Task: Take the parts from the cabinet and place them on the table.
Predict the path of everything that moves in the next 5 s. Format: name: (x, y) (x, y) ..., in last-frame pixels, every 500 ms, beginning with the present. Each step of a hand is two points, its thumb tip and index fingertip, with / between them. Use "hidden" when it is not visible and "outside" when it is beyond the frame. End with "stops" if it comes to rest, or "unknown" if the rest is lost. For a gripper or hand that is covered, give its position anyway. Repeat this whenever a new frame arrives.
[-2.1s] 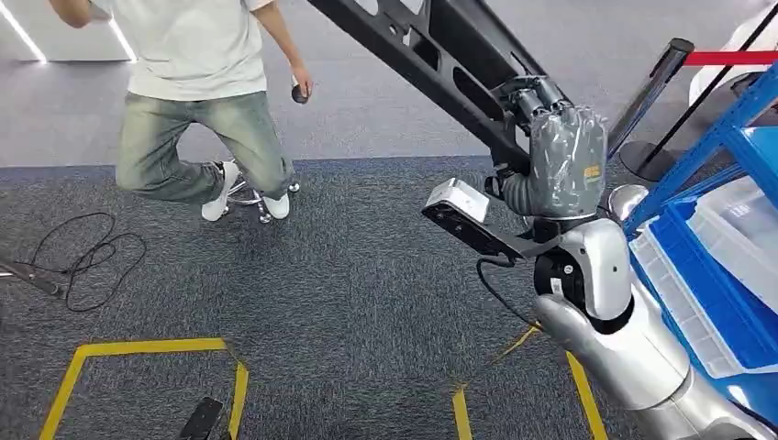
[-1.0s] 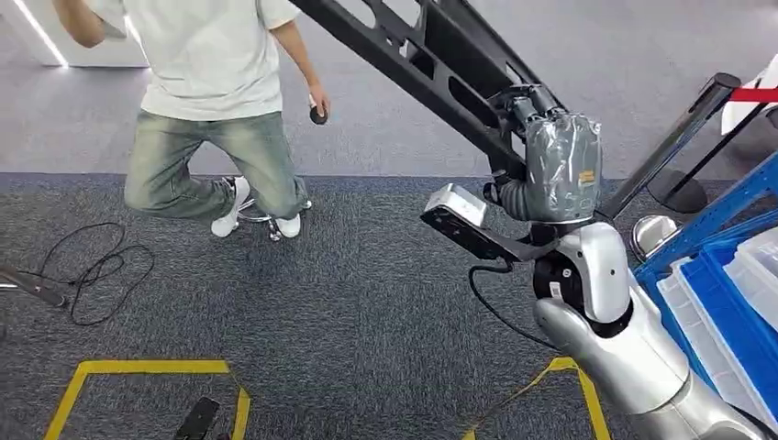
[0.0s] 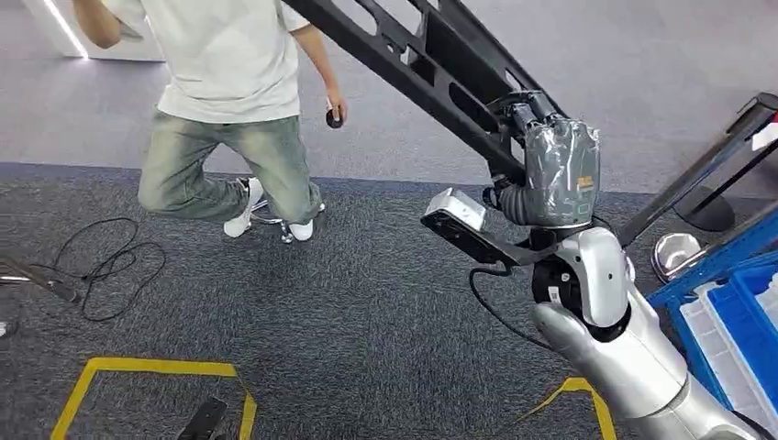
black plastic license plate holder: (447, 64) (440, 61) (439, 61) (448, 61) (447, 62) (437, 66) (425, 72) (412, 78) (399, 85) stops
small round black remote: (334, 118) (370, 117) hidden hidden hidden hidden (676, 214) (721, 245) hidden hidden hidden
right robot hand: (491, 156)/(490, 106) (487, 153)/(483, 105) (487, 154)/(483, 107) (487, 154)/(487, 105) (488, 155)/(488, 105) (484, 160)/(480, 110) (479, 167)/(470, 114) (470, 169)/(456, 119) (463, 172)/(445, 125) stops
human hand on the right: (337, 120)/(343, 120) (371, 118)/(378, 119) outside outside outside outside (681, 218)/(689, 222) (725, 249)/(735, 255) outside outside outside

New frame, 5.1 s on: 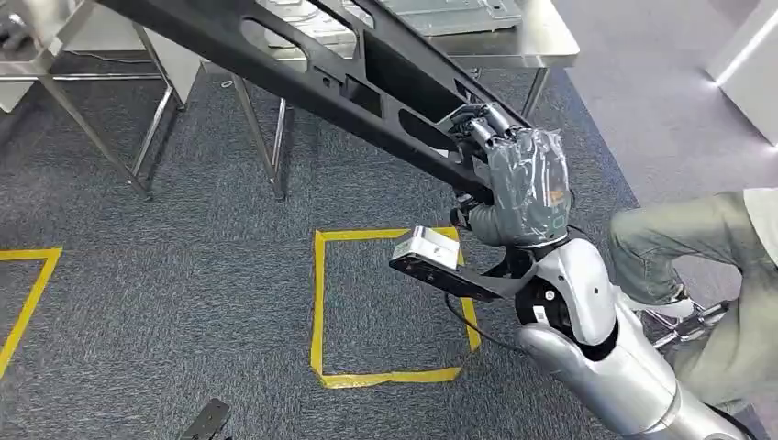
black plastic license plate holder: (399, 84) (401, 80) (399, 79) (396, 80) (393, 84) (390, 87) (389, 89) (391, 92) (393, 94) (395, 95) (408, 101)
right robot hand: (459, 174)/(440, 125) (462, 171)/(442, 123) (461, 170)/(442, 121) (460, 170)/(440, 121) (458, 172)/(439, 124) (456, 176)/(437, 129) (456, 177)/(436, 131) (457, 178)/(438, 132) (459, 178)/(440, 132) (460, 178)/(442, 130) (474, 181)/(458, 130)

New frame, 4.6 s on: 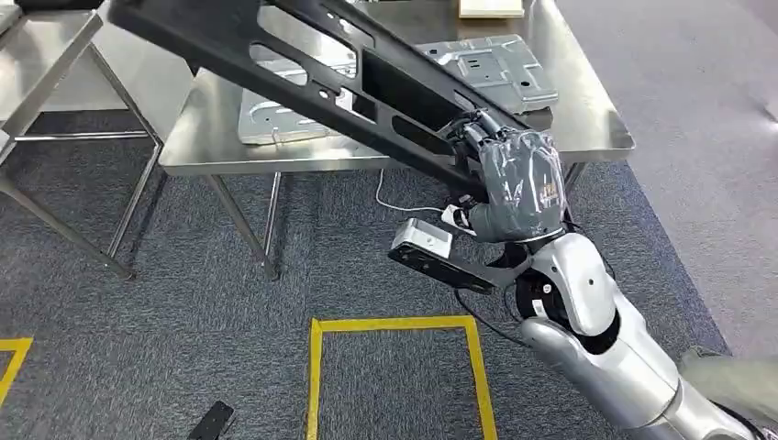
black plastic license plate holder: (395, 95) (411, 102) (434, 103) (441, 117) (445, 148) (449, 179) (464, 202) (500, 204) (526, 196) (532, 205) (541, 226)
right robot hand: (461, 177)/(442, 130) (478, 182)/(462, 130) (501, 171)/(489, 123) (504, 174)/(493, 129) (496, 190)/(484, 155) (487, 207)/(475, 180) (495, 220)/(482, 199) (528, 222)/(516, 198) (551, 215)/(541, 191) (556, 224)/(546, 201) (563, 245)/(554, 222)

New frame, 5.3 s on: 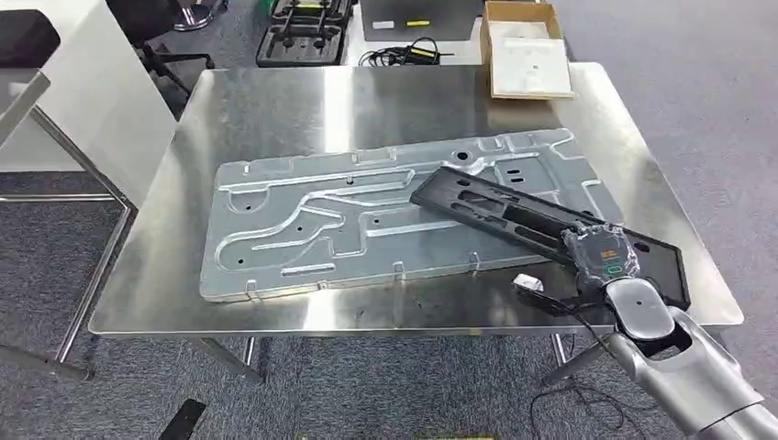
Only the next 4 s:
black plastic license plate holder: (550, 235) (548, 231) (542, 230) (536, 228) (535, 226) (551, 215) (529, 180) (520, 151) (511, 122)
right robot hand: (571, 255)/(563, 233) (575, 256)/(576, 216) (561, 243)/(563, 188) (547, 230)/(549, 160) (529, 224)/(526, 150) (517, 214)/(520, 152) (598, 117)/(580, 143) (637, 125)/(605, 127) (676, 134)/(630, 111)

